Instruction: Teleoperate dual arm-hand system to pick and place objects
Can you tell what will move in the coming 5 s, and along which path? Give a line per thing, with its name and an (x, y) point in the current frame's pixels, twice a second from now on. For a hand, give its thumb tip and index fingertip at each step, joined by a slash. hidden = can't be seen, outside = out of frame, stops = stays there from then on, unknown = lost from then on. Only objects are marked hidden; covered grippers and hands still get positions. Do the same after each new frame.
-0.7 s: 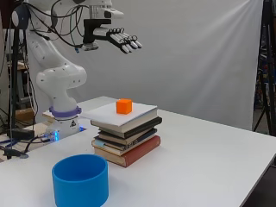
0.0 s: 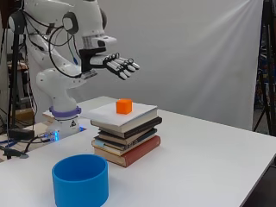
orange cube: (124, 107) (124, 107) (123, 87) (115, 88) (105, 95) (91, 121) (80, 141) (80, 142) (81, 181) (72, 182) (72, 182)
five-fingered robot hand: (129, 68)/(139, 68) (129, 92)/(140, 93) (127, 84)/(133, 87) (122, 86)/(123, 89) (116, 92)/(113, 96) (103, 119)/(98, 125) (93, 139)/(87, 146) (96, 133)/(90, 141) (106, 141)/(100, 155) (117, 107)/(107, 120) (127, 64)/(127, 65)

